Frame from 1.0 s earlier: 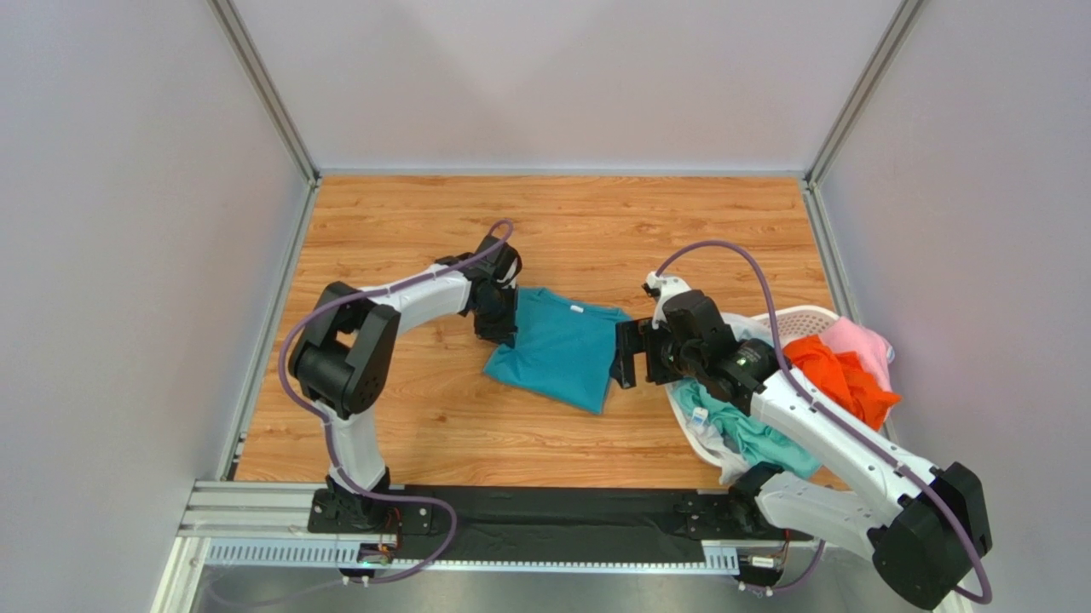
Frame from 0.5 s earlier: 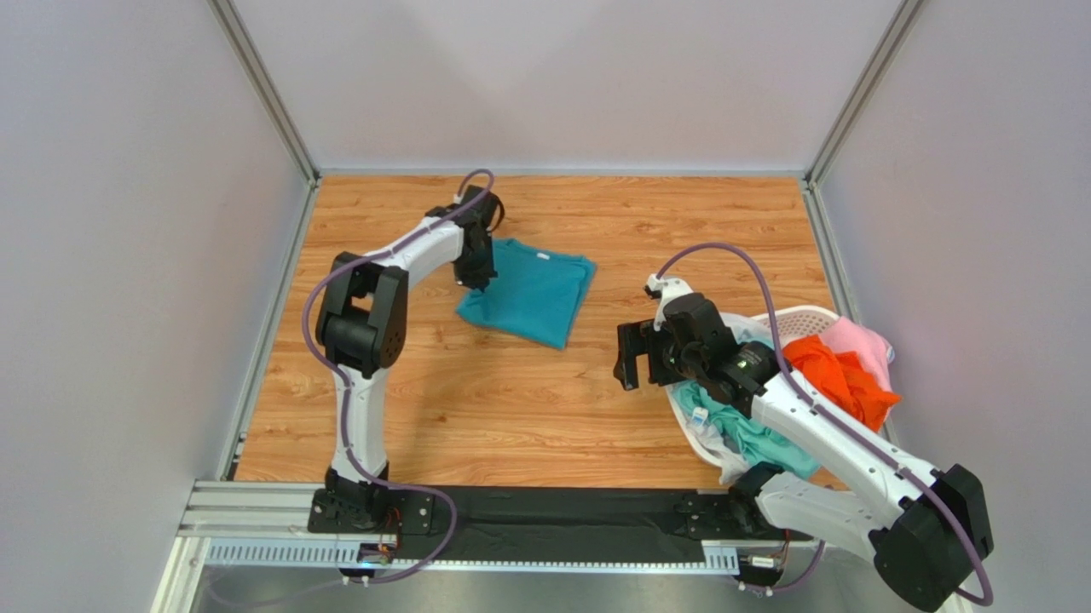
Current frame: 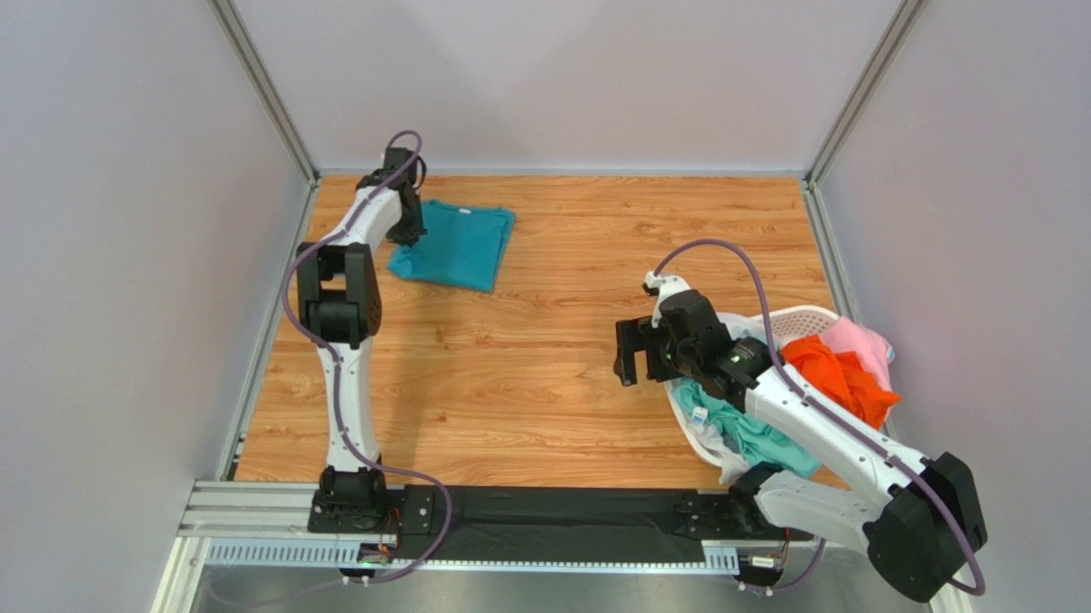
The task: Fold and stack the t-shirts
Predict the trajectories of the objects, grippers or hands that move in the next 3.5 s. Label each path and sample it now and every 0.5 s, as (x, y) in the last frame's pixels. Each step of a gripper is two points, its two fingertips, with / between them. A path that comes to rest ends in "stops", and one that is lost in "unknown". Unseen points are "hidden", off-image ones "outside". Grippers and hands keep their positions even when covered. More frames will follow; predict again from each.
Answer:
folded teal t-shirt: (453, 243) (396, 225) (389, 222) stops
robot's left gripper: (408, 244)/(408, 244) (354, 224)/(354, 224) (333, 220)/(352, 216) (338, 222)/(378, 211) (408, 219)/(449, 208) (442, 314)/(489, 309) (407, 335)/(456, 325) (393, 337)/(443, 325)
robot's right gripper: (617, 368)/(663, 357) (618, 364)/(665, 354) (617, 361)/(664, 352) (617, 361)/(664, 352) (617, 360)/(664, 351) (630, 349)/(679, 346) (645, 335)/(694, 336) (650, 332)/(700, 334)

